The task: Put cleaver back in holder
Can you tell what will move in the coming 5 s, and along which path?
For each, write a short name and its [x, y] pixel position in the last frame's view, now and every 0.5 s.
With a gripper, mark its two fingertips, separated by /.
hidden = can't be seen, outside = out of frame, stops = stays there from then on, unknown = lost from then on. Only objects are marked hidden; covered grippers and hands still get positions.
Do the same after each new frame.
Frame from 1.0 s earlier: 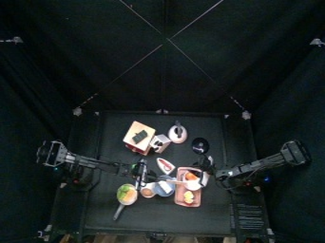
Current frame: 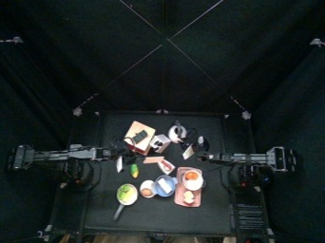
toy cleaver: [150, 160] [146, 152] [142, 144] [142, 141] [144, 143] [147, 144] [148, 144] [150, 144] [152, 144] [154, 144] [157, 144]
robot's left gripper: [139, 156]/[140, 162] [130, 143]/[132, 149] [131, 139]/[134, 144] [135, 141]/[139, 146] [137, 140]/[141, 146] [138, 142]/[141, 148] [138, 142]/[141, 147] [140, 141]/[143, 147] [144, 140]/[147, 145] [148, 139]/[152, 145] [149, 137]/[155, 146]
robot's right gripper: [177, 143]/[182, 139] [170, 140]/[172, 138] [167, 140]/[168, 138] [167, 139]/[168, 138] [166, 140]/[167, 139] [164, 141]/[165, 139] stops

